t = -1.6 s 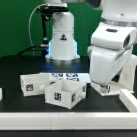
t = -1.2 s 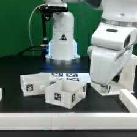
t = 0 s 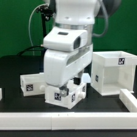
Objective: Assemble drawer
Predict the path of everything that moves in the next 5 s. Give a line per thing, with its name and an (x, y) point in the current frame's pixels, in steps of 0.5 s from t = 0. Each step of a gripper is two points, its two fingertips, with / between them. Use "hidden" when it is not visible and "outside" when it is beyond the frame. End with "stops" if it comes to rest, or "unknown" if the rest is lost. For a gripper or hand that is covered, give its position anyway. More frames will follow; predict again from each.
white drawer tray with knob: (65, 93) (65, 93) (65, 93) (61, 91) (45, 90) (40, 93) (28, 99) (19, 100) stops
white drawer tray with knob: (39, 84) (39, 84) (39, 84) (37, 84) hidden (32, 83) stops
gripper: (68, 94)/(78, 84) (56, 103)/(66, 93) (60, 100)/(63, 96) (59, 99)/(60, 98) (39, 98)/(40, 97) (38, 99)/(38, 98) (25, 107)/(25, 107) (18, 109)/(18, 108) (21, 92)/(31, 83) (43, 78)/(53, 71) (55, 64)/(69, 61)

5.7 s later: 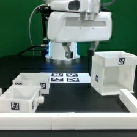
large white drawer housing: (113, 73) (113, 73) (113, 73) (108, 73) (105, 73) (96, 73) (91, 75) (92, 78) (94, 81) (110, 85) (110, 85)
gripper: (72, 57)/(89, 56) (87, 50)/(105, 50) (84, 64)/(102, 62) (91, 64)/(96, 63) (93, 63)/(94, 63) (77, 61)/(78, 61) (75, 62)/(77, 62) (77, 62)/(77, 63) (80, 62)/(81, 63) (95, 67)/(95, 67) (95, 67)/(96, 67)

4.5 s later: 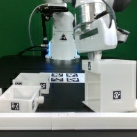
large white drawer housing: (110, 85) (110, 85) (111, 88) (116, 89) (113, 90) stops
gripper: (95, 67)/(95, 67) (95, 67)/(96, 67) (96, 69)/(96, 69) (105, 69)/(105, 69) (105, 69)/(106, 69) (98, 62)/(105, 62) (93, 55)/(102, 53) (63, 60)/(73, 58) (58, 65)/(67, 63) (49, 70)/(54, 70) (40, 80)/(43, 83)

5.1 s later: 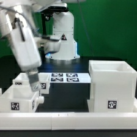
white drawer tray with knob: (19, 101) (19, 101) (19, 101) (21, 100) (23, 99) (33, 94) (41, 89) (33, 91) (27, 94) (20, 93) (36, 91)
gripper: (35, 86)/(37, 89) (31, 90)/(33, 94) (21, 102)/(20, 109) (22, 106)/(21, 108) (22, 106)/(22, 107) (45, 92)/(45, 92) (46, 94)/(46, 94) (42, 92)/(43, 92) (41, 92)/(42, 92) (42, 88)/(43, 88) (57, 85)/(59, 85)

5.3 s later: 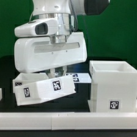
white drawer tray with knob: (45, 89) (42, 87) (45, 89) (45, 89) (44, 89) (45, 88) (45, 91) (43, 97) (41, 100) (41, 102) (41, 102)
gripper: (56, 85)/(57, 85) (45, 82)/(45, 82) (40, 83)/(40, 83) (42, 86)/(42, 86) (42, 87)/(42, 87) (43, 89)/(43, 89) (44, 90)/(44, 90) (41, 91)/(41, 90) (40, 92)/(40, 91) (38, 95)/(40, 90) (39, 100)/(43, 88)

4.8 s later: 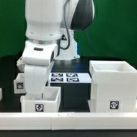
white drawer tray with knob: (41, 102) (41, 102) (41, 102) (41, 100) (50, 99) (60, 98) (67, 98) (68, 99) (78, 99) (80, 100) (80, 101)
gripper: (39, 98)/(43, 87) (37, 101)/(41, 91) (36, 101)/(41, 92) (38, 98)/(40, 95) (48, 96)/(48, 96) (58, 95)/(58, 95) (62, 95)/(62, 94) (61, 95)/(61, 94) (72, 96)/(72, 95) (71, 96)/(71, 96) (71, 97)/(71, 97)

